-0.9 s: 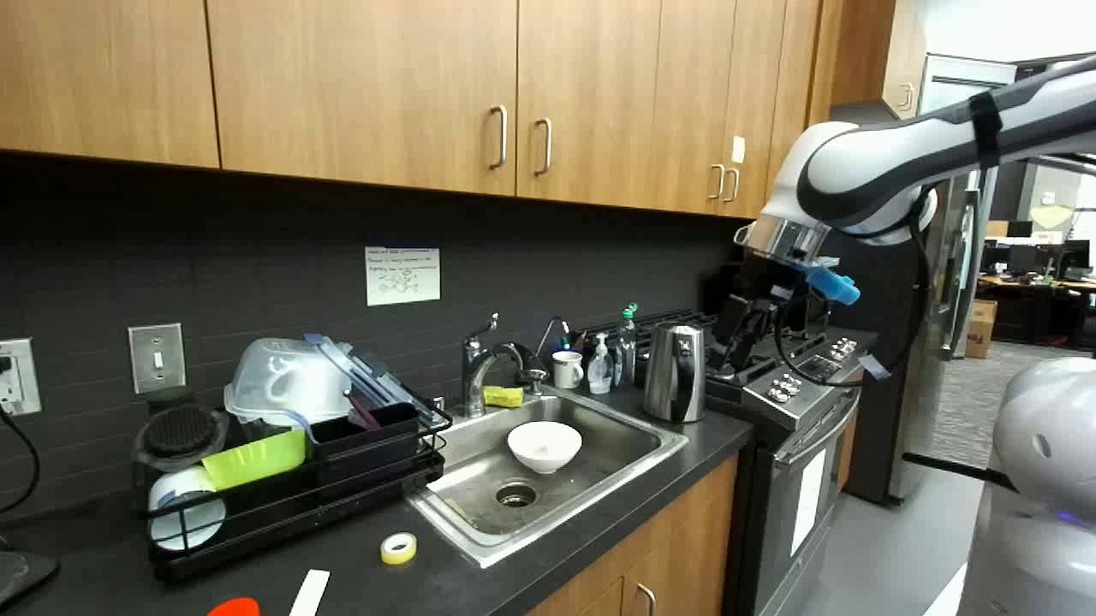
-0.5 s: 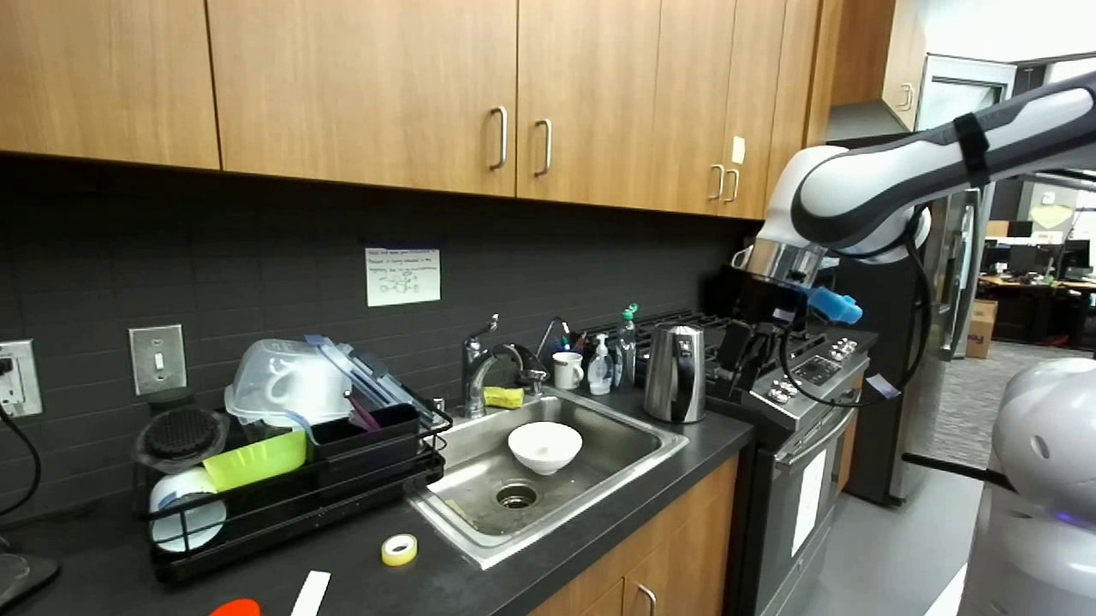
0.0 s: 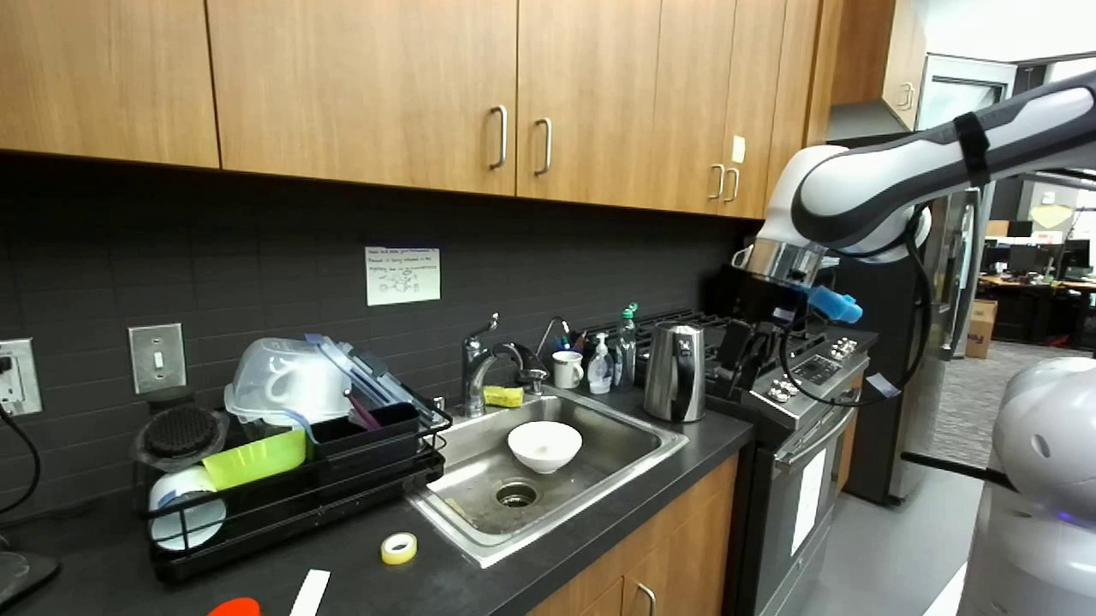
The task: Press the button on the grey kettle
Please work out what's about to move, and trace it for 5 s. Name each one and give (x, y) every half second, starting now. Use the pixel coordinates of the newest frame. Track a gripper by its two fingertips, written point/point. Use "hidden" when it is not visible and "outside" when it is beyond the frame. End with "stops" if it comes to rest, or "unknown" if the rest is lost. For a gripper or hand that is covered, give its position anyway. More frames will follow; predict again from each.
gripper: (742, 388)/(721, 393) (742, 386)/(721, 391) (737, 367)/(717, 376) (729, 353)/(705, 366) (694, 374)/(682, 377) (679, 384)/(679, 384) (711, 373)/(711, 373) (717, 350)/(717, 350) (700, 337)/(700, 337) (708, 329)/(708, 329) (693, 333)/(693, 333)

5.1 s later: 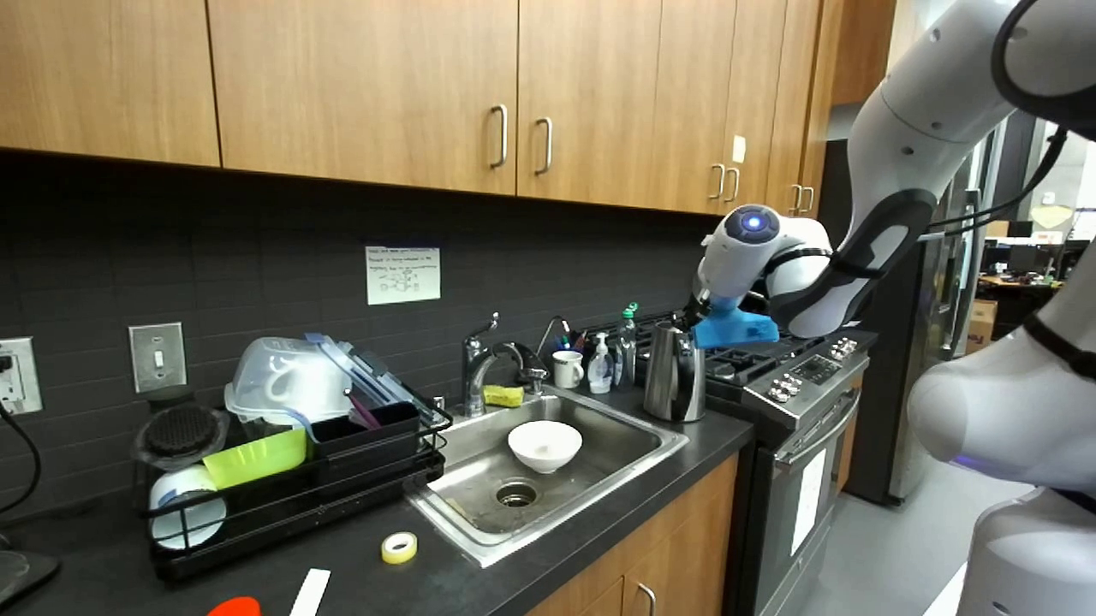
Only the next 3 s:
gripper: (692, 335)/(692, 335) (683, 341)/(683, 341) (690, 351)/(689, 351) (698, 357)/(697, 357) (695, 351)/(695, 351) (690, 345)/(689, 345) (685, 344)/(685, 344)

